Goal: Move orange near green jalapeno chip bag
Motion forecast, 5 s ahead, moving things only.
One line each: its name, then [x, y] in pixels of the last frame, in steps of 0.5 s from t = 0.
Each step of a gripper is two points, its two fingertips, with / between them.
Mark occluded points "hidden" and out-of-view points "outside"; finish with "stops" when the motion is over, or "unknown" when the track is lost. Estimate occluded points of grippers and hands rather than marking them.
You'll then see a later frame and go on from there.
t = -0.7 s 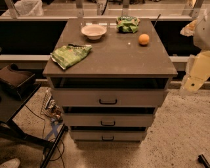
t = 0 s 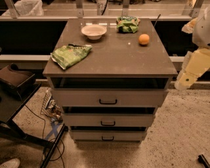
robot gripper: [180, 89]/[177, 85] [174, 86]/[172, 83] [168, 84]/[167, 80] [164, 77]/[163, 74] [159, 70]/[158, 67] [156, 64]/[156, 61] [148, 51]/[147, 49] [137, 38]/[137, 36] [129, 38]/[129, 36] [125, 40]/[126, 37] [127, 43]/[131, 38]

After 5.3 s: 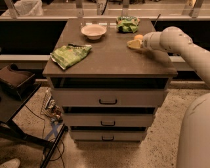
orange: [139, 40] [137, 40] [137, 31] [136, 23] [132, 29] [116, 39] [103, 46] [96, 50] [94, 54] [93, 57] [92, 58]
robot gripper: [128, 44]/[134, 38] [129, 43]/[133, 39] [129, 34]/[133, 29] [127, 27]/[132, 21] [123, 33]/[128, 26] [108, 43]/[113, 35] [95, 50]/[100, 42] [89, 55]/[94, 47] [87, 59]/[92, 51] [86, 61]/[91, 54] [85, 62]/[90, 55]

